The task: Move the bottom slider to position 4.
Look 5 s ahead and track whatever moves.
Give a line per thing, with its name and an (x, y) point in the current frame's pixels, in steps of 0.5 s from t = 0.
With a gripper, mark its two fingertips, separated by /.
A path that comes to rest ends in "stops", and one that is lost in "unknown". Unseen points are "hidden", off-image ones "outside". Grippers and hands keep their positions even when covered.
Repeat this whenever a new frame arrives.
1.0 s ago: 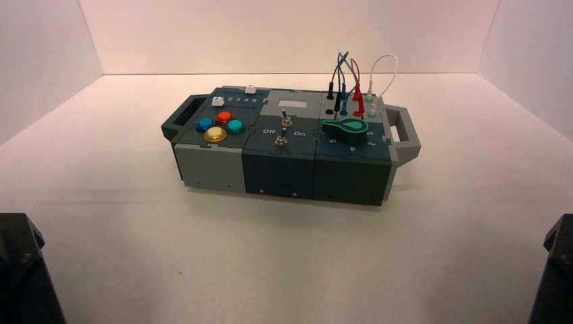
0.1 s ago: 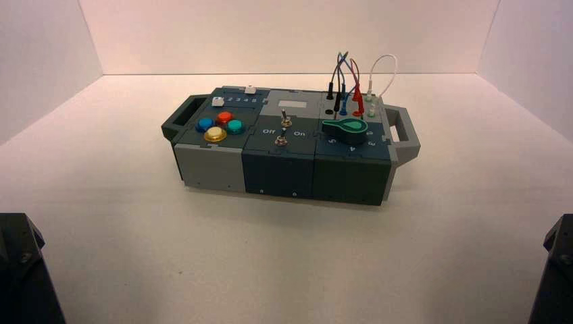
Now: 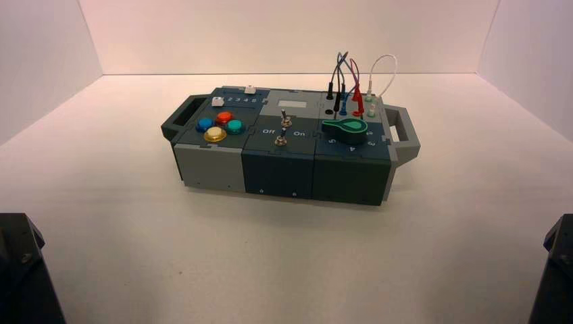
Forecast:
robot's left gripper: outside outside outside outside outside outside outside (174, 44)/(174, 44) (184, 70)/(185, 70) (199, 90)/(199, 90) (206, 95)/(206, 95)
robot's right gripper: outside outside outside outside outside outside (414, 8)/(414, 8) (392, 36)/(392, 36) (334, 52)/(334, 52) stops

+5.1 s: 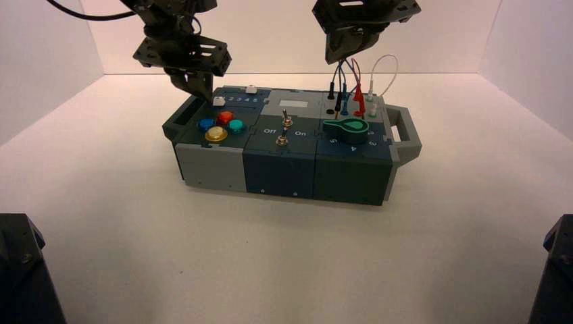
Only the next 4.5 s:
white slider knob: (218, 101) (219, 101) (224, 101) (228, 101) (233, 102) (237, 102) (241, 103) stops
robot's left gripper: (207, 94)/(207, 94) (214, 93)/(214, 93) (216, 97)/(216, 97) (223, 98)/(223, 98) (230, 99)/(230, 99) (233, 101)/(234, 101) (239, 101)/(239, 101) (239, 102)/(239, 102) (242, 102)/(242, 102) (231, 97)/(231, 97)

